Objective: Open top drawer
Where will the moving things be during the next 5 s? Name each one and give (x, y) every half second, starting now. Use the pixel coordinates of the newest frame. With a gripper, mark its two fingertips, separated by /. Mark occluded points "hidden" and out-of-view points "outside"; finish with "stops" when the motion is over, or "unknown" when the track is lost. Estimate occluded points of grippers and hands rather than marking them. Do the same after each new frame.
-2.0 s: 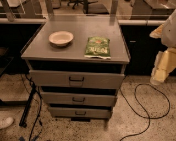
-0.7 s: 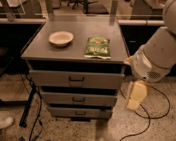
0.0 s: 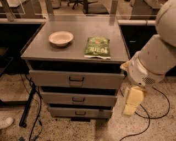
robot gripper with yellow fingers: (127, 115)/(121, 67) (114, 120)/(110, 74) (110, 121)/(106, 77) (101, 121)/(100, 77) (90, 116)/(92, 76) (82, 115)/(86, 76) (75, 111)/(81, 74) (69, 109)/(75, 74) (69, 105)/(76, 71) (66, 105)/(73, 71) (66, 105)/(73, 71)

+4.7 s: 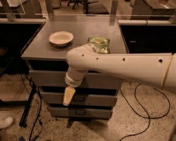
robot gripper with yellow fingers: (65, 104)/(73, 70) (67, 105)/(74, 71) (68, 105)/(75, 72) (66, 105)/(73, 72) (66, 105)/(72, 72) (67, 107)/(74, 73) (70, 113)/(78, 75) (68, 110)/(76, 74) (68, 108)/(75, 73) (68, 106)/(75, 72) (68, 105)/(75, 72)

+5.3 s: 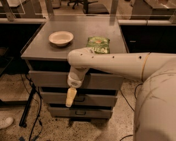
grey top drawer: (77, 76) (77, 77) (76, 79) (76, 83) (75, 87) (75, 90) (75, 92) stops
robot gripper with yellow fingers: (68, 106)/(75, 72) (69, 107)/(75, 73) (71, 113)/(77, 77) (73, 119)/(79, 82) (75, 126)/(81, 86) (76, 132)/(83, 90) (78, 137)/(85, 93) (77, 137)/(84, 93) (74, 136)/(82, 92) (72, 136)/(81, 92) (70, 137)/(79, 94)

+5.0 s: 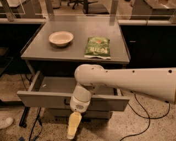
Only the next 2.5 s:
grey top drawer: (74, 92) (74, 94) (73, 96) (73, 97) stops
robot gripper with yellow fingers: (70, 137)/(79, 94) (71, 138)/(79, 96) (72, 140)/(79, 99) (72, 140)/(80, 101) (72, 140)/(80, 102) (73, 140)/(80, 104)

